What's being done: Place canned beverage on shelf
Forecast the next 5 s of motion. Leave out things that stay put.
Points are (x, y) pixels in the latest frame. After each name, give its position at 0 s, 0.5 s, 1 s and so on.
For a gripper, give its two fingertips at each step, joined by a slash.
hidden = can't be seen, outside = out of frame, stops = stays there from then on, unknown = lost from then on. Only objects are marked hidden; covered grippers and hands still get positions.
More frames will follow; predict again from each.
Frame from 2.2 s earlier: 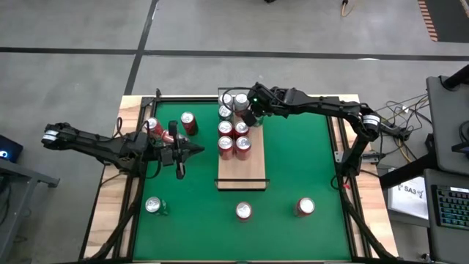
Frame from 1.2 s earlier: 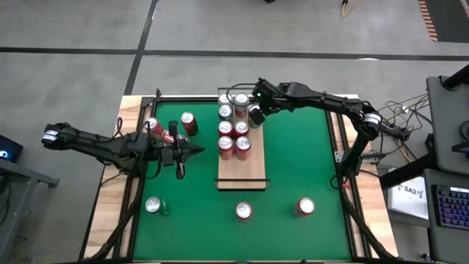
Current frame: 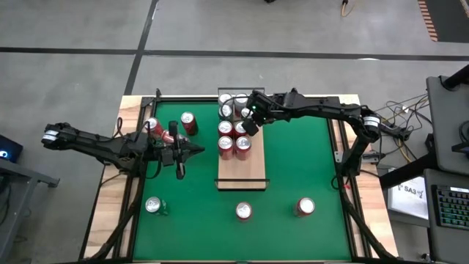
robot's left gripper: (204, 149)/(204, 149) (204, 149)/(204, 149) (204, 149)/(204, 149) (204, 149)/(204, 149) (204, 149)/(204, 149) (204, 149)/(204, 149) (204, 149)/(204, 149) (204, 149)/(204, 149) (203, 163)/(203, 163) (206, 182)/(206, 182) (186, 186)/(186, 186)
robot's right gripper: (254, 117)/(254, 117) (258, 118)/(258, 118) (256, 114)/(256, 114) (253, 112)/(253, 112) (256, 116)/(257, 116) (251, 114)/(251, 114) (248, 112)/(249, 112) (249, 109)/(249, 109) (244, 122)/(244, 121) (240, 143)/(240, 142) (240, 146)/(240, 145)

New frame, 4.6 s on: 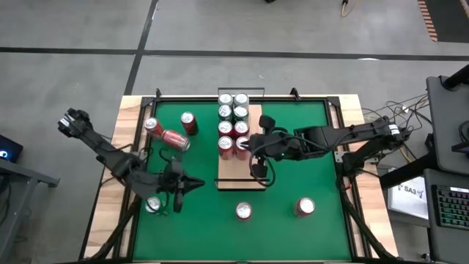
robot's left gripper: (204, 183)/(204, 183) (187, 189)/(187, 189) (186, 195)/(186, 195) (195, 181)/(195, 181) (195, 182)/(195, 182) (188, 173)/(188, 173) (192, 181)/(192, 181) (198, 190)/(198, 190) (200, 187)/(200, 187) stops
robot's right gripper: (241, 145)/(241, 144) (240, 146)/(240, 146) (241, 152)/(241, 151) (253, 170)/(253, 170) (278, 188)/(278, 187) (302, 205)/(302, 204) (302, 201)/(302, 201) (300, 199)/(300, 199) (298, 205)/(306, 198) (301, 211)/(310, 201) (303, 209)/(313, 199)

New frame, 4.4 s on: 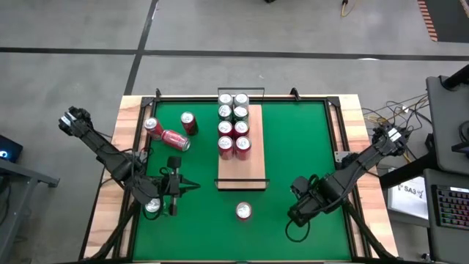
robot's right gripper: (301, 211)/(310, 201) (303, 209)/(313, 199) (302, 208)/(311, 197) (301, 207)/(311, 197) (299, 212)/(310, 201) (297, 212)/(308, 200) (301, 208)/(312, 197) (299, 211)/(311, 200) (298, 212)/(309, 200) (300, 209)/(309, 198) (292, 203)/(300, 190)

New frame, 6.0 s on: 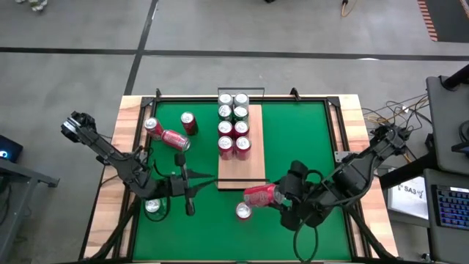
red soda can: (263, 196) (256, 179) (254, 174) (253, 173) (252, 171) (249, 171) (248, 171) (247, 171) (246, 172) (245, 172) (233, 186)
robot's left gripper: (214, 176)/(214, 179) (219, 175)/(222, 193) (232, 174)/(238, 189) (235, 166)/(242, 180) (238, 164)/(245, 178) (242, 165)/(249, 181) (242, 164)/(249, 180) (242, 162)/(250, 180) (242, 162)/(249, 176) (241, 166)/(248, 181) (239, 174)/(245, 189)
robot's right gripper: (269, 203)/(272, 186) (260, 185)/(268, 171) (256, 174)/(265, 162) (255, 176)/(264, 164) (255, 177)/(263, 164) (252, 176)/(260, 164) (251, 175)/(259, 163) (248, 174)/(257, 162) (247, 174)/(256, 161) (247, 175)/(257, 161) (249, 172)/(258, 155)

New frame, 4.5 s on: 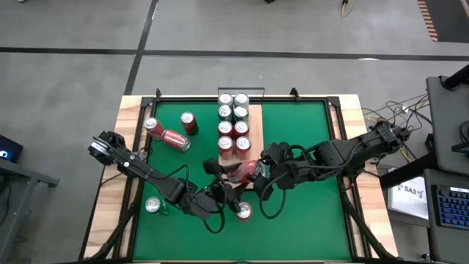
red soda can: (245, 172) (233, 186) (220, 199) (213, 206) (202, 230) (207, 214) (210, 209) (205, 213) (204, 211) (206, 200) (216, 181)
robot's left gripper: (241, 166)/(248, 181) (239, 174)/(245, 189) (218, 188)/(220, 207) (211, 196)/(209, 216) (206, 218)/(198, 237) (207, 204)/(203, 223) (209, 199)/(205, 218) (208, 200)/(205, 219) (209, 196)/(205, 220) (206, 184)/(205, 210) (199, 172)/(200, 199)
robot's right gripper: (247, 175)/(257, 161) (249, 172)/(258, 155) (247, 181)/(248, 159) (241, 195)/(239, 174) (237, 212)/(231, 191) (233, 213)/(228, 191) (219, 216)/(214, 194) (207, 223)/(202, 200) (206, 221)/(201, 202) (207, 211)/(203, 192) (211, 183)/(213, 163)

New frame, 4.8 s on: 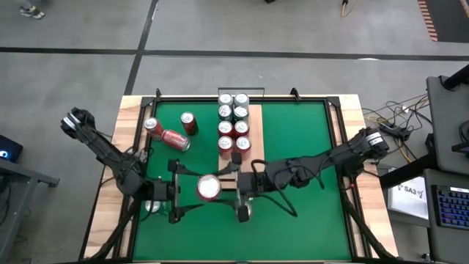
red soda can: (209, 188) (228, 172) (247, 156) (262, 145) (259, 153) (259, 158) (266, 155) (272, 156) (269, 158) (265, 159) (265, 160)
robot's left gripper: (203, 176)/(203, 203) (193, 163)/(195, 189) (184, 160)/(188, 186) (171, 147)/(175, 173) (167, 144)/(173, 170) stops
robot's right gripper: (209, 197)/(207, 176) (221, 164)/(227, 146) (242, 150)/(252, 138) (257, 151)/(266, 141) (254, 162)/(263, 152) (253, 164)/(261, 154) (264, 160)/(270, 147) (269, 162)/(274, 150) (265, 163)/(271, 152) (262, 165)/(267, 154) (261, 166)/(266, 154)

